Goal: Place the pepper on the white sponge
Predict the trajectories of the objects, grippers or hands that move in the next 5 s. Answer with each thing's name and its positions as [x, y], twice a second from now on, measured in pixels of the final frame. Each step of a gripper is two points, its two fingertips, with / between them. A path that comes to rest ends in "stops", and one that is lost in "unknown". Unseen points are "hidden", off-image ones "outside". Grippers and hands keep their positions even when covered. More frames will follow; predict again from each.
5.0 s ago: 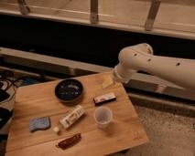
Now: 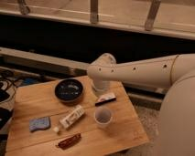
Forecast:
robot's right gripper: [93, 104]/[107, 89] [92, 107]/[105, 91] [92, 109]/[104, 93] [92, 111]/[103, 95] [86, 113]/[95, 98] [86, 120]/[89, 103] [86, 117]/[91, 101] [82, 127]/[85, 109] [83, 132]/[81, 112] [82, 133]/[83, 113] [82, 133]/[84, 114]

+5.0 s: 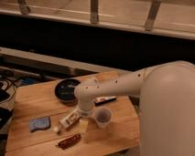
dark red pepper: [69, 141] [69, 141] [68, 140] [68, 139] [67, 139] [67, 138] [66, 137] [66, 137] [65, 136] [65, 135] [64, 134]
robot's right gripper: [82, 133]/[84, 114] [81, 138]/[80, 118] [80, 142]/[78, 121] [80, 144]/[77, 122] [80, 145]/[78, 123] [80, 145]/[77, 124] [79, 146]/[74, 125] [76, 147]/[71, 128] [74, 141]/[73, 134] [73, 137]/[72, 133] [72, 134]/[71, 130]

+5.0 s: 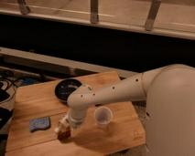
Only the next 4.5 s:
dark red pepper: [64, 134] [63, 135] [62, 135] [61, 135] [60, 135] [59, 135] [58, 135] [57, 136] [56, 136] [54, 136]
robot's right gripper: [72, 134]/[71, 130] [72, 135]/[71, 130] [72, 138]/[70, 128] [72, 138]/[69, 128] [71, 136]/[69, 130] [68, 135]/[67, 130] [67, 136]/[66, 132] [64, 136]/[63, 131] [65, 138]/[63, 131] [64, 136]/[62, 132]

